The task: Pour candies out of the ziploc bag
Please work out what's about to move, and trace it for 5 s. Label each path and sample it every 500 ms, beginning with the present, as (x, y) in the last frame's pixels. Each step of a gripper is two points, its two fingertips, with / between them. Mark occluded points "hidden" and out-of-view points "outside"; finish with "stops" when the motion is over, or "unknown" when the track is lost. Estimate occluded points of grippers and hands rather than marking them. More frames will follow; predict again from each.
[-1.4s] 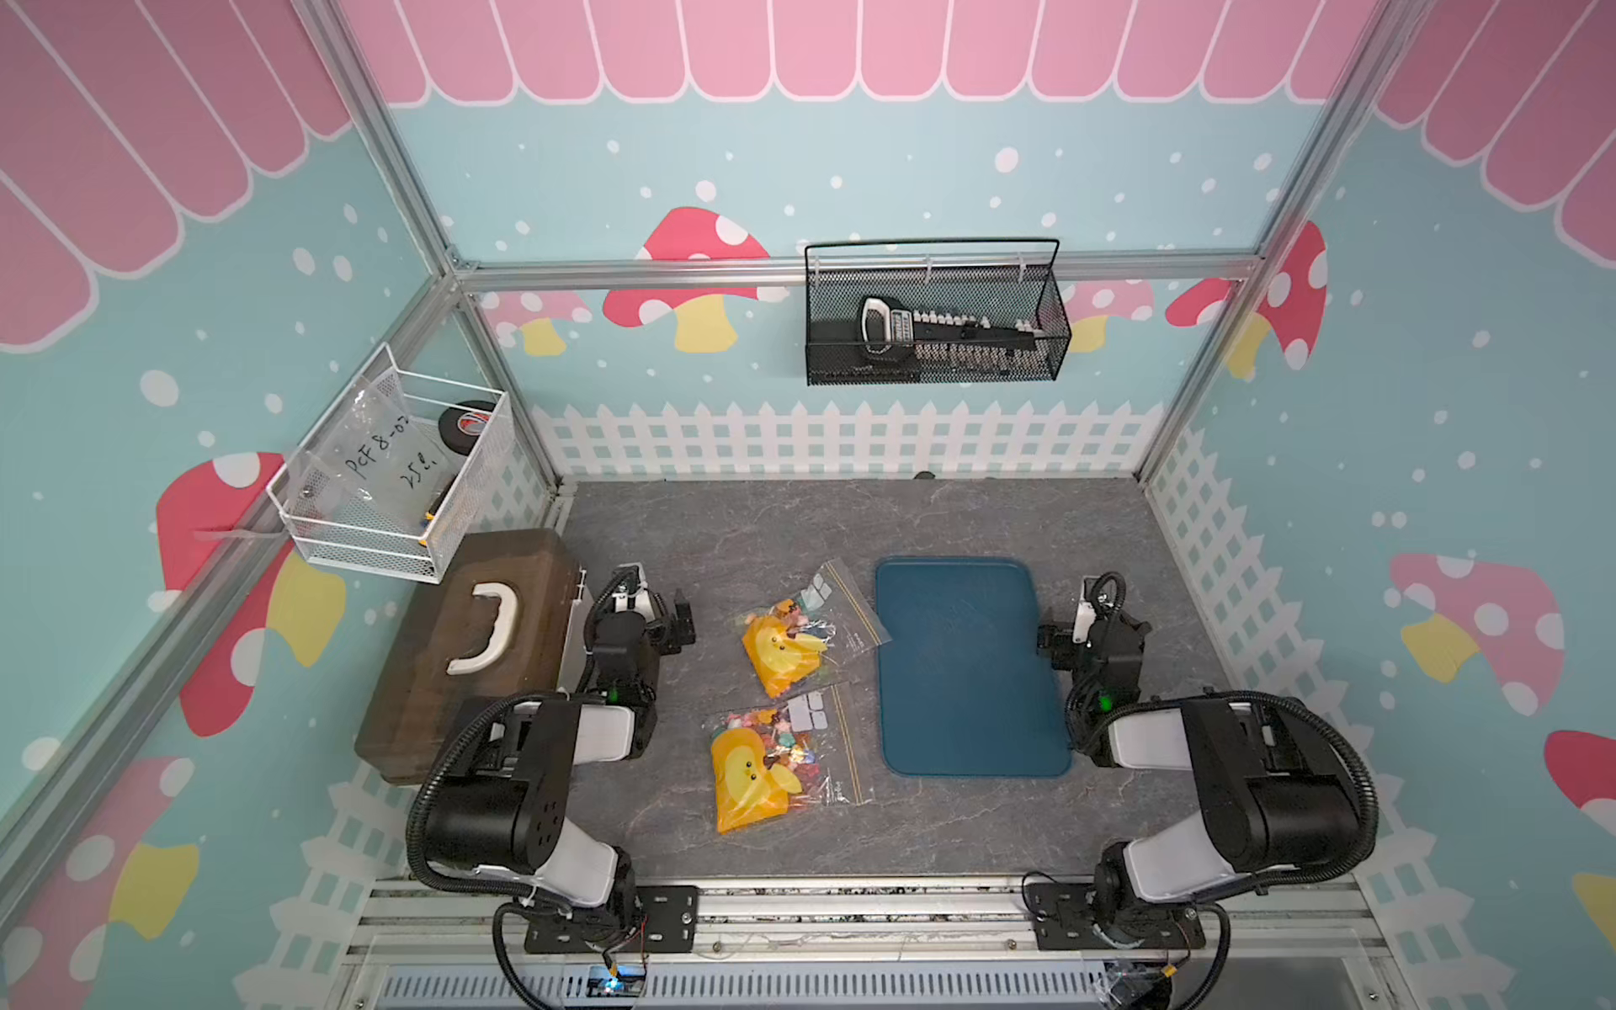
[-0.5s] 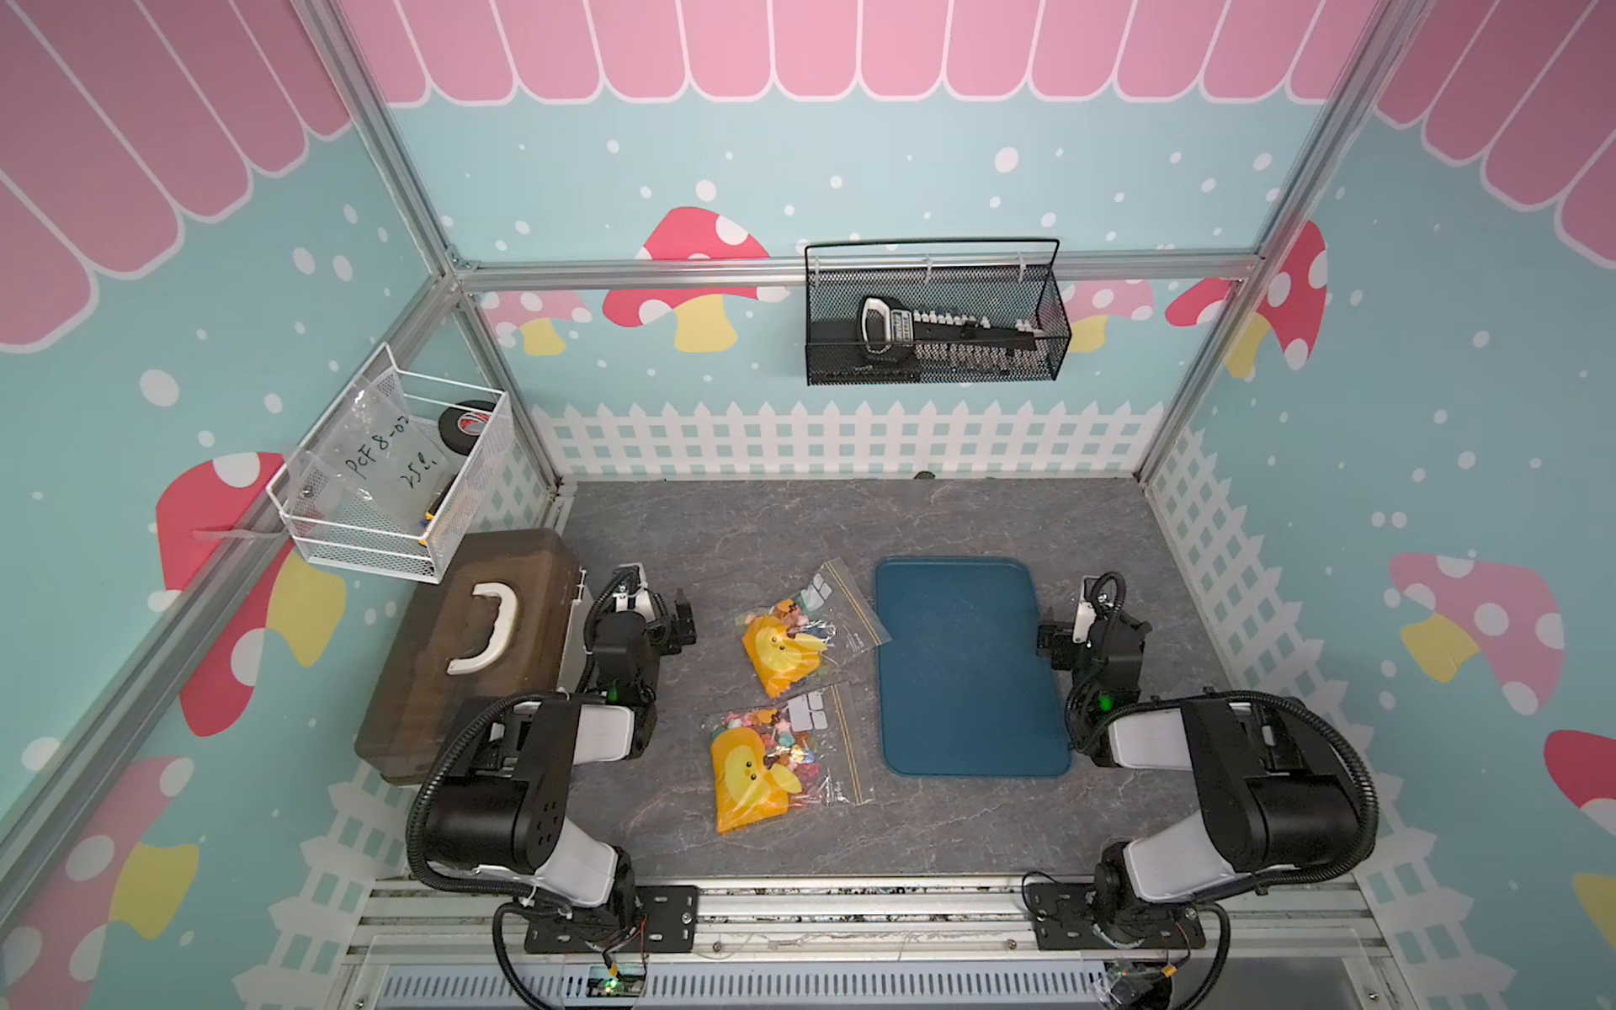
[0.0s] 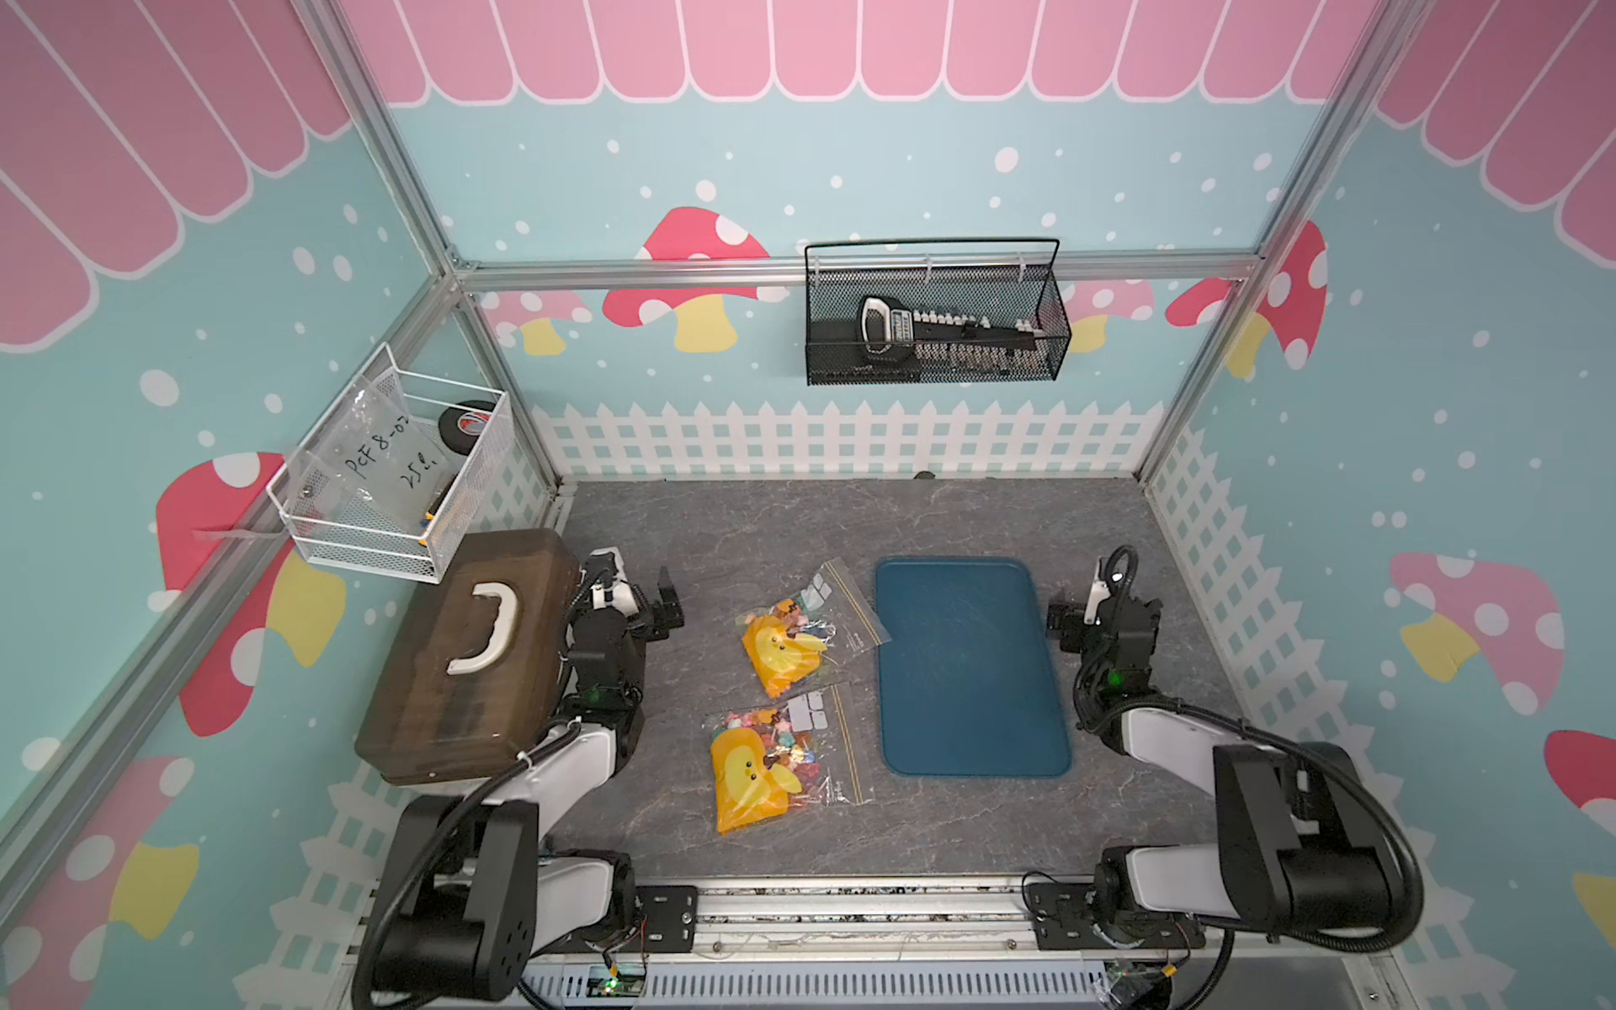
robot's left gripper: (598, 579)/(664, 568) (631, 543)/(698, 538) (696, 620)/(762, 633) (686, 646)/(751, 654) (688, 648)/(752, 656) (691, 650)/(756, 659) (701, 655)/(762, 664) (732, 676)/(785, 683) (752, 695)/(804, 702) (771, 690)/(825, 700) (818, 708)/(872, 721)
robot's right gripper: (1064, 591)/(1130, 600) (1026, 548)/(1075, 560) (902, 666)/(933, 666) (845, 748)/(870, 746) (834, 738)/(852, 736) (838, 743)/(846, 743) (840, 744)/(841, 744) (829, 737)/(830, 737) (828, 739)/(840, 736) (878, 714)/(897, 711) (966, 689)/(1003, 693)

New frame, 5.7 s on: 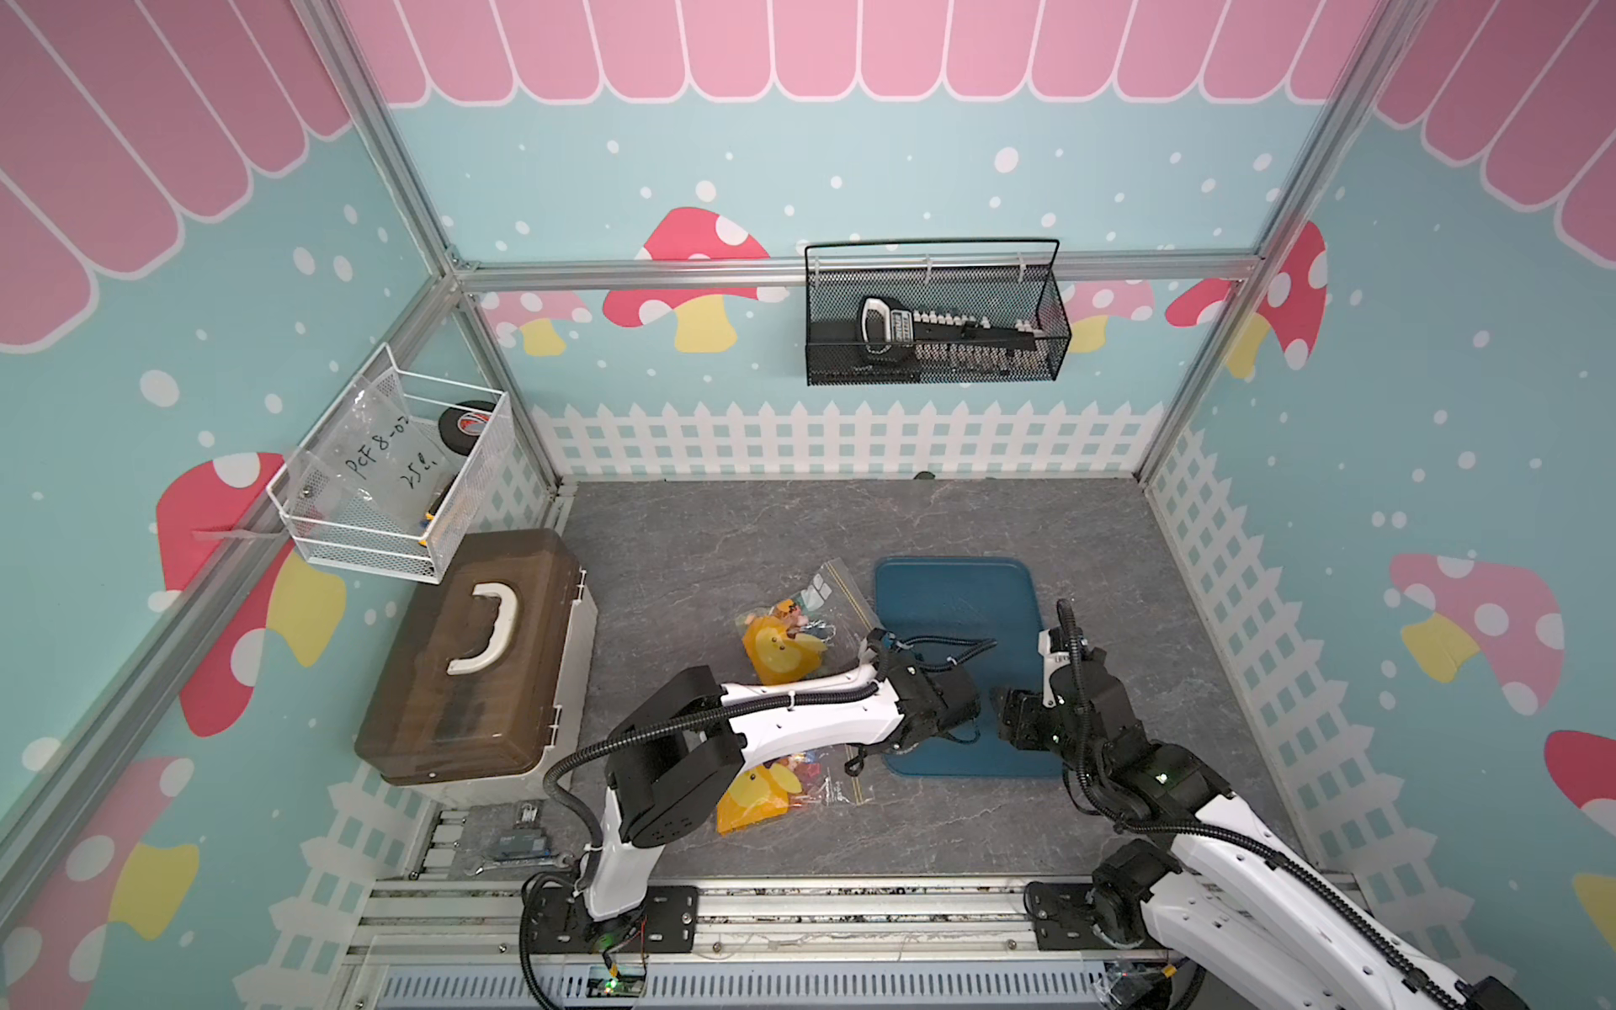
robot's right gripper: (992, 692)/(1037, 696) (993, 693)/(1038, 696) (996, 693)/(1042, 696) (997, 693)/(1042, 696) (997, 693)/(1042, 696) (997, 693)/(1043, 696) (1000, 698)/(1046, 701) (953, 720)/(985, 716) (915, 728)/(934, 727) (871, 729)/(890, 728) (839, 740)/(858, 738)

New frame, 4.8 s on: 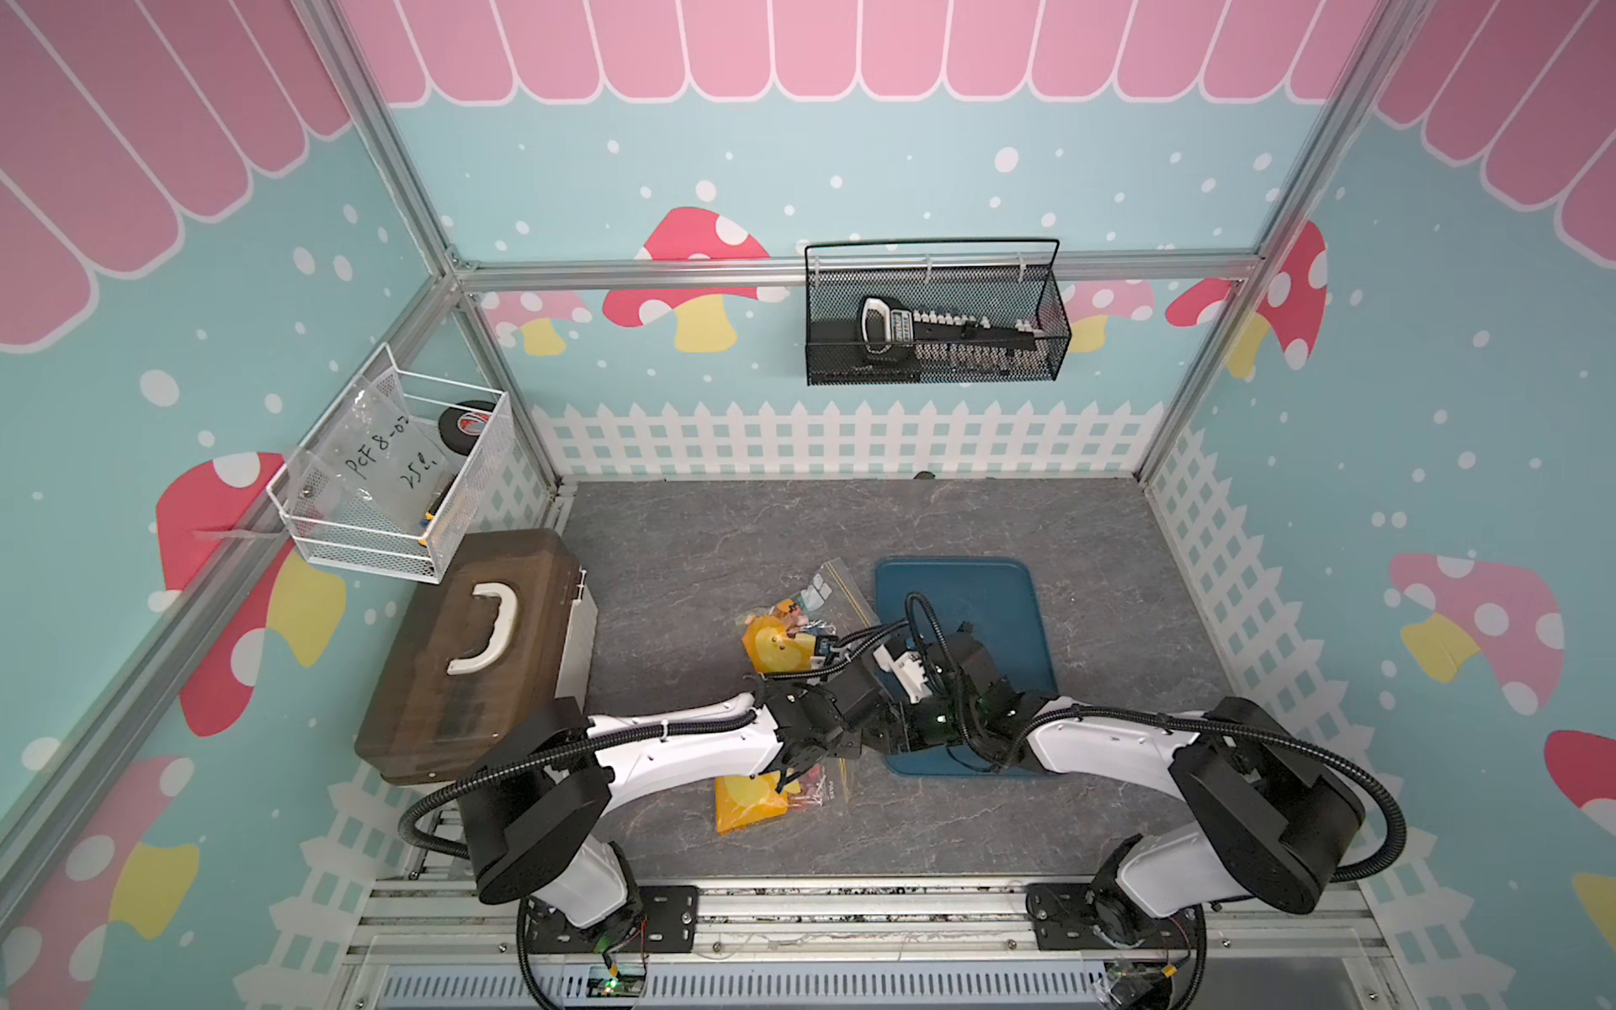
robot's left gripper: (834, 722)/(835, 723) (833, 722)/(834, 722) (830, 719)/(831, 719) (820, 708)/(820, 708) (819, 699)/(819, 699) (831, 691)/(831, 691) (831, 691)/(832, 691) (824, 693)/(825, 693) stops
robot's right gripper: (848, 734)/(866, 732) (837, 742)/(847, 741) (840, 740)/(840, 740) (860, 737)/(861, 737) (869, 726)/(870, 726) (869, 725)/(870, 725) (892, 698)/(911, 687) (887, 755)/(898, 712) (855, 759)/(858, 714) (846, 755)/(848, 712) (837, 752)/(837, 707)

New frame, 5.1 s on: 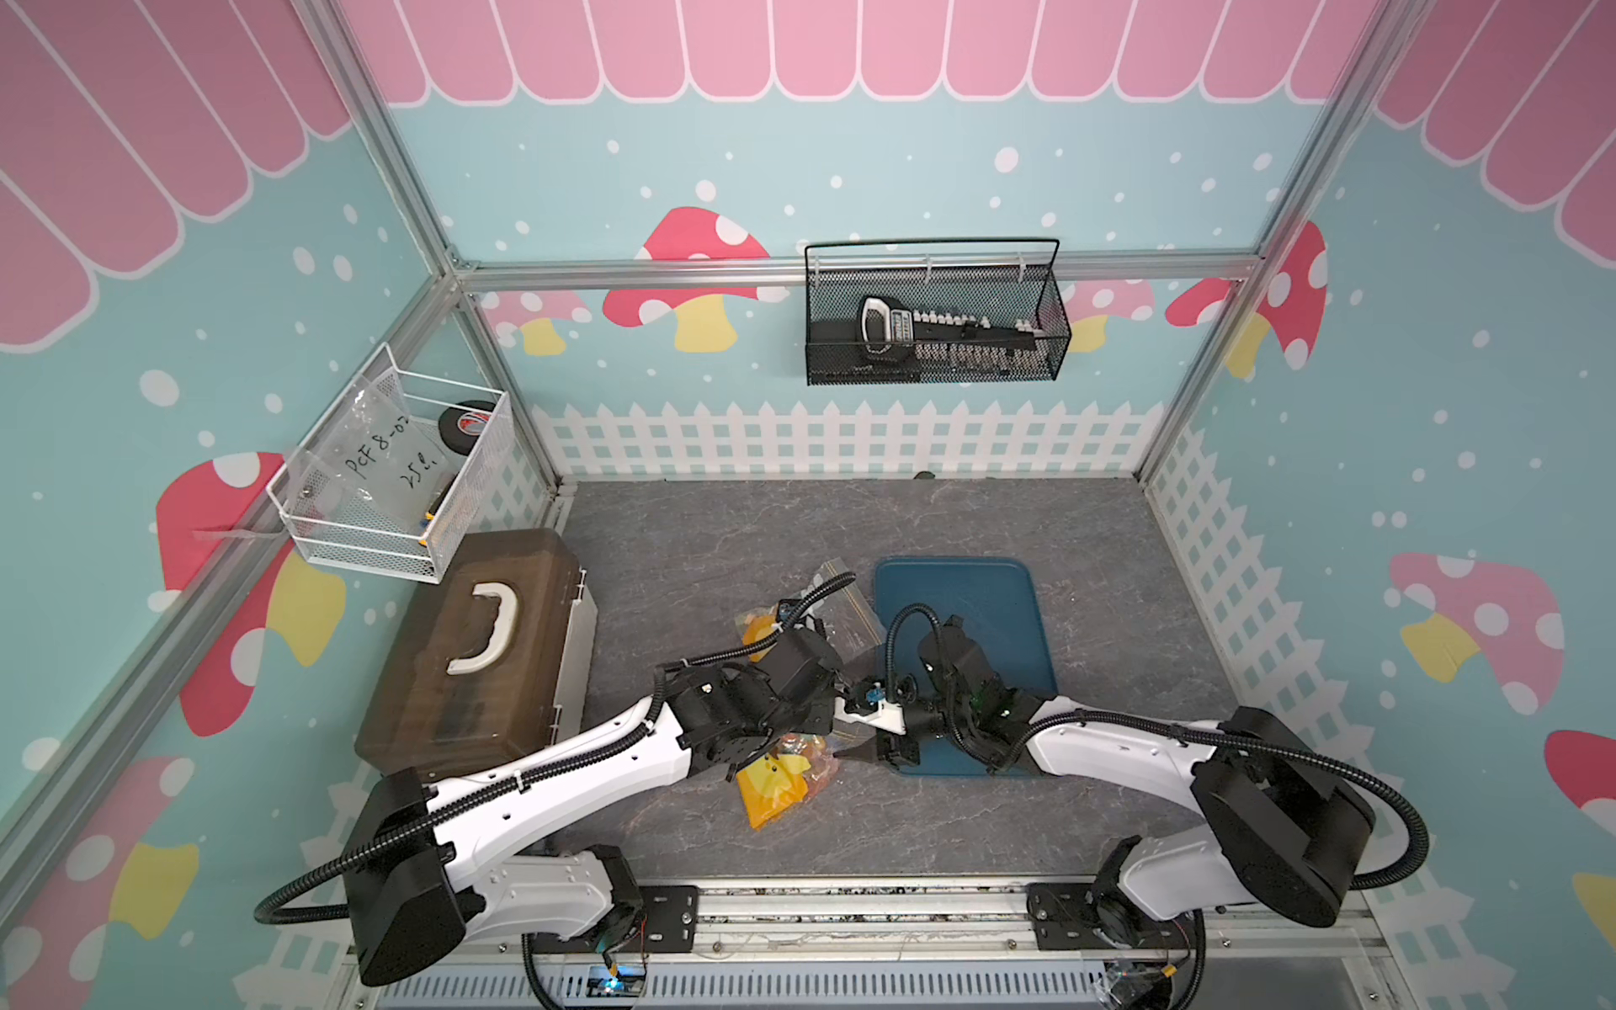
ziploc candy bag with yellow duck print: (795, 750) (793, 750) (793, 750) (790, 752) (785, 760) (778, 755) (785, 729) (791, 708) (790, 697) (818, 692) (826, 694)
robot's left gripper: (816, 689)/(817, 689) (815, 688)/(816, 688) (814, 687)/(815, 687) (814, 687)/(816, 687) (777, 676)/(817, 676) (680, 644)/(747, 639) (665, 647)/(735, 655) (686, 675)/(745, 699) (712, 682)/(765, 728) (738, 699)/(775, 749) (747, 684)/(780, 725)
robot's right gripper: (835, 756)/(834, 710) (837, 784)/(834, 747) (832, 774)/(831, 744) (829, 764)/(828, 750) (825, 758)/(825, 757) (810, 753)/(810, 752) (778, 699)/(778, 698) (772, 676)/(772, 675) (785, 671)/(785, 670) (805, 656)/(805, 655) (820, 659)/(820, 658)

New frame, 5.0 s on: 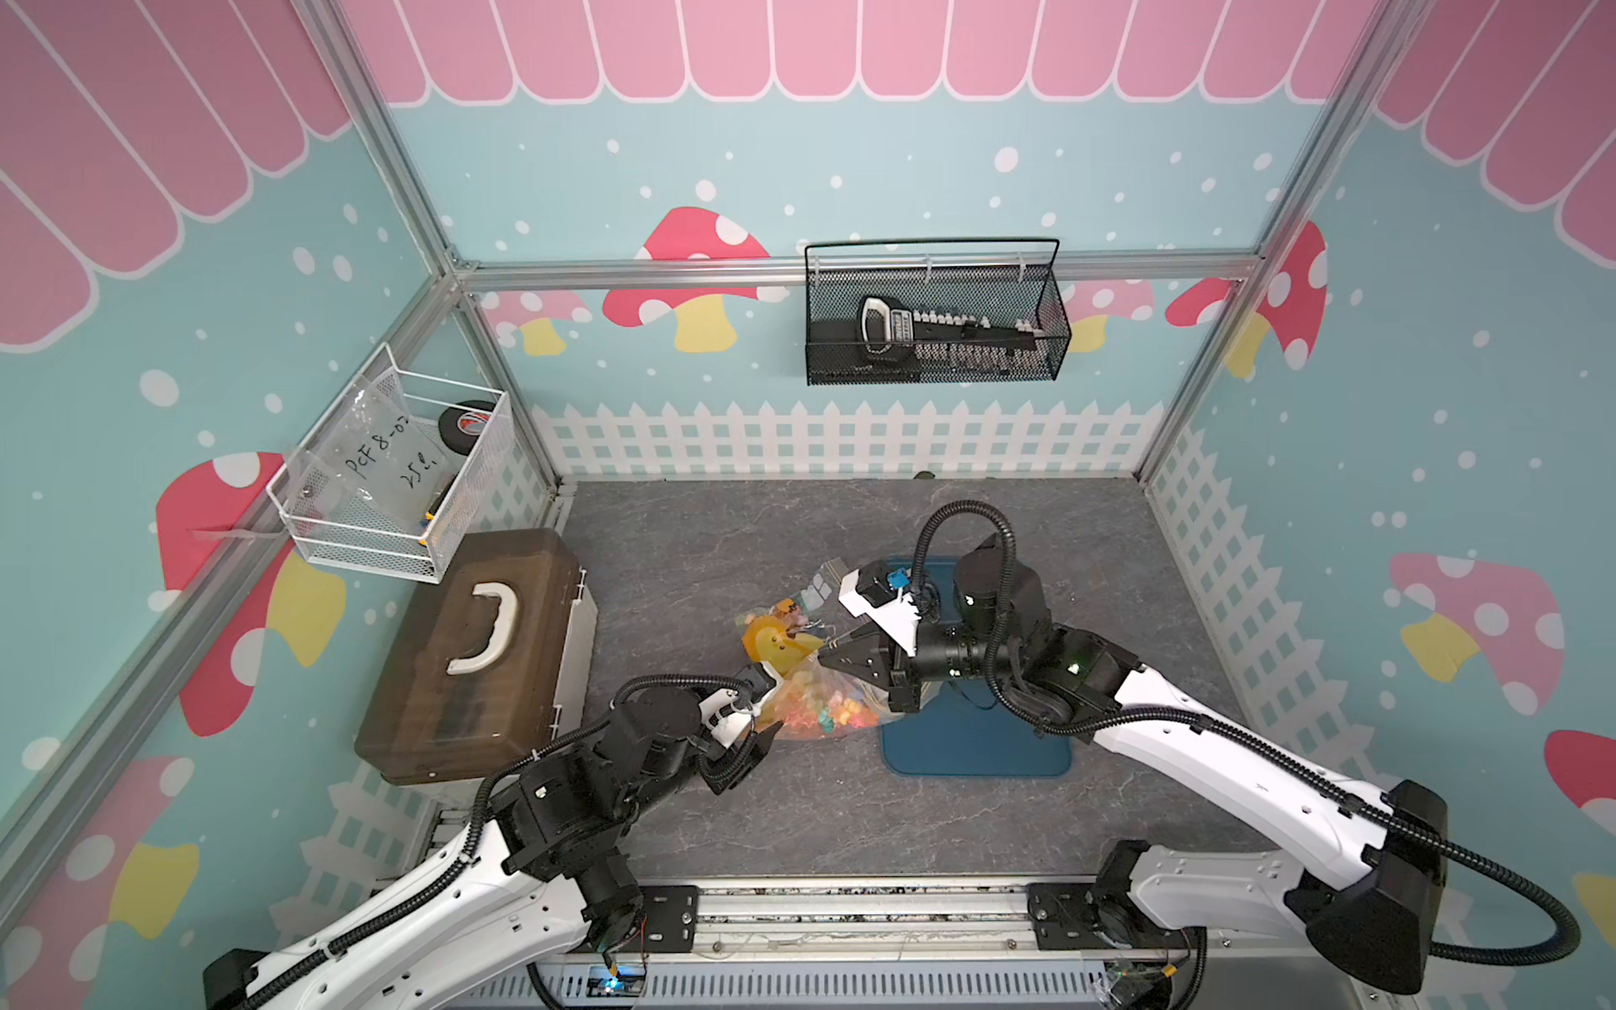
ziploc candy bag with yellow duck print: (826, 694) (827, 697) (812, 706) (800, 722) (804, 725) (810, 723) (811, 722) (811, 728) (811, 730) (818, 721) (847, 700)
robot's left gripper: (747, 684)/(780, 725) (782, 714)/(786, 720) (774, 722)/(775, 723) (770, 738)/(771, 739) (786, 726)/(787, 727) (764, 687)/(797, 721) (743, 702)/(794, 724) (748, 742)/(805, 765) (777, 754)/(789, 758) (782, 753)/(783, 753) (791, 706)/(792, 706)
robot's right gripper: (820, 659)/(820, 658) (828, 665)/(828, 664) (810, 657)/(810, 656) (787, 677)/(787, 676) (805, 675)/(805, 674) (813, 673)/(813, 672) (815, 670)/(815, 670) (815, 670)/(815, 669) (815, 670)/(815, 669) (816, 667)/(816, 666) (855, 640)/(855, 640)

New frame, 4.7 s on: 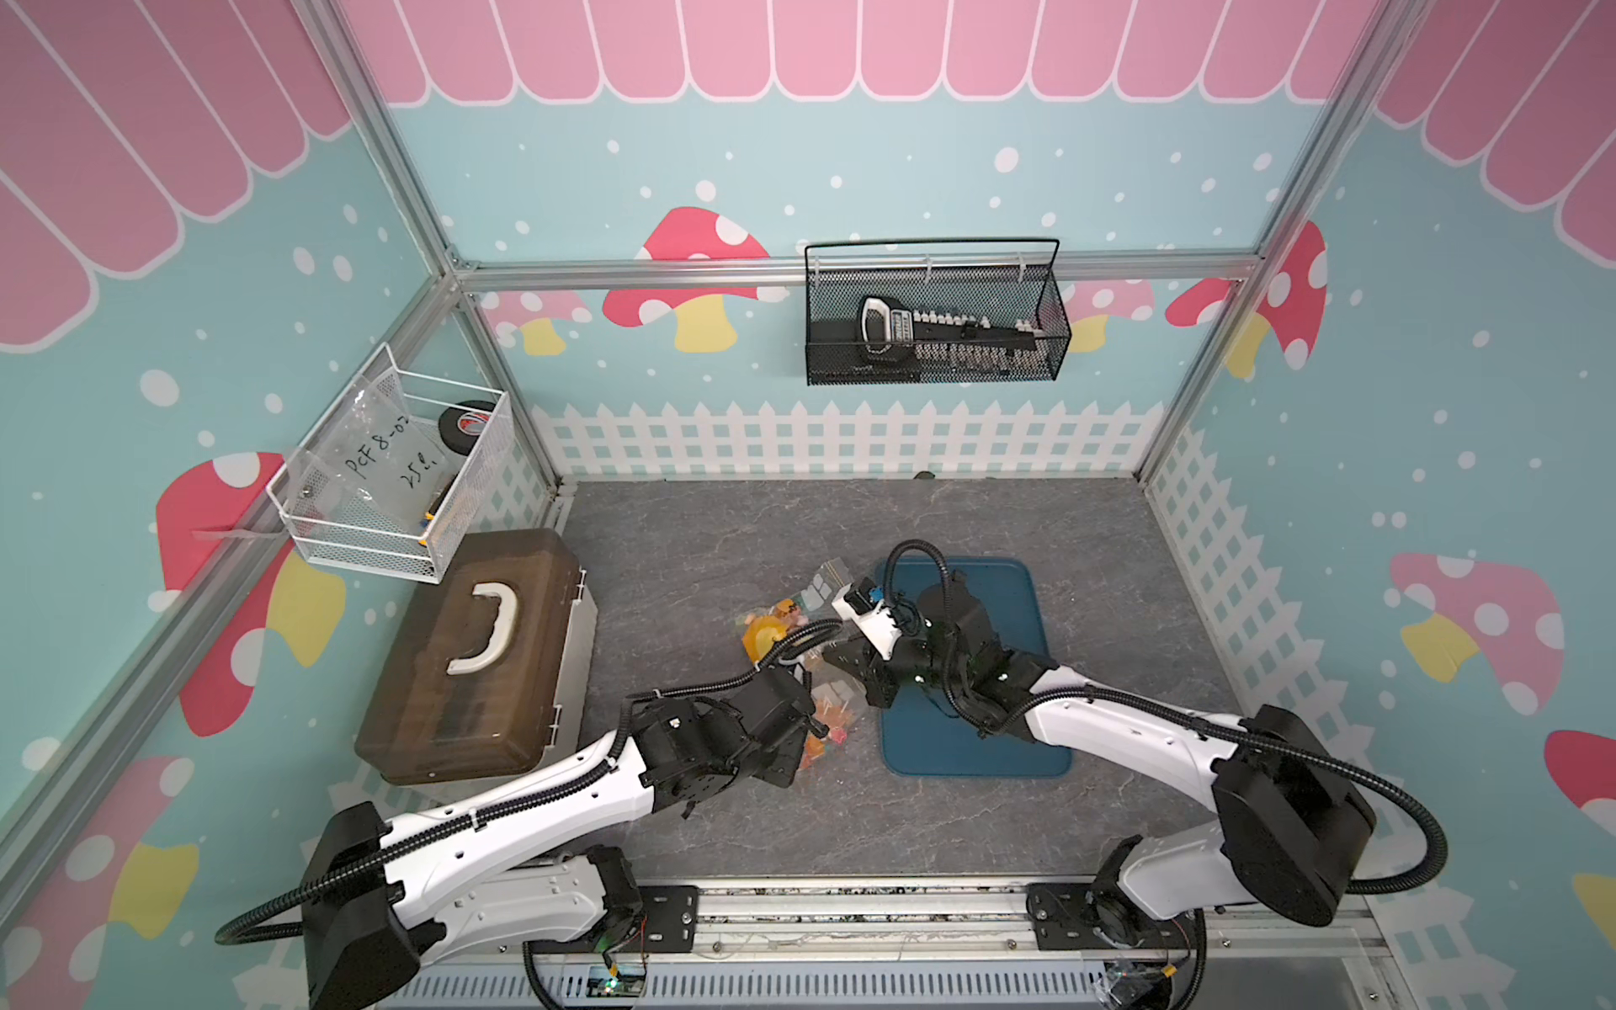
ziploc candy bag with yellow duck print: (823, 715) (862, 691) (903, 668) (929, 654) (944, 643) (952, 634) stops
robot's left gripper: (785, 735)/(786, 735) (802, 686)/(803, 687) (855, 659)/(856, 660) (896, 628)/(898, 629) (911, 612)/(912, 612) (924, 588)/(925, 589) (905, 577)/(905, 578) (911, 579)/(912, 579) (920, 573)/(921, 574) (916, 568)/(917, 569) (901, 557)/(901, 558)
robot's right gripper: (824, 655)/(825, 654) (881, 635)/(881, 634) (934, 632)/(935, 632) (957, 615)/(958, 615) (962, 606)/(963, 606) (954, 589)/(955, 589) (959, 583)/(960, 583) (948, 591)/(949, 591) (949, 583)/(949, 583) (973, 582)/(977, 582) (982, 593)/(983, 593)

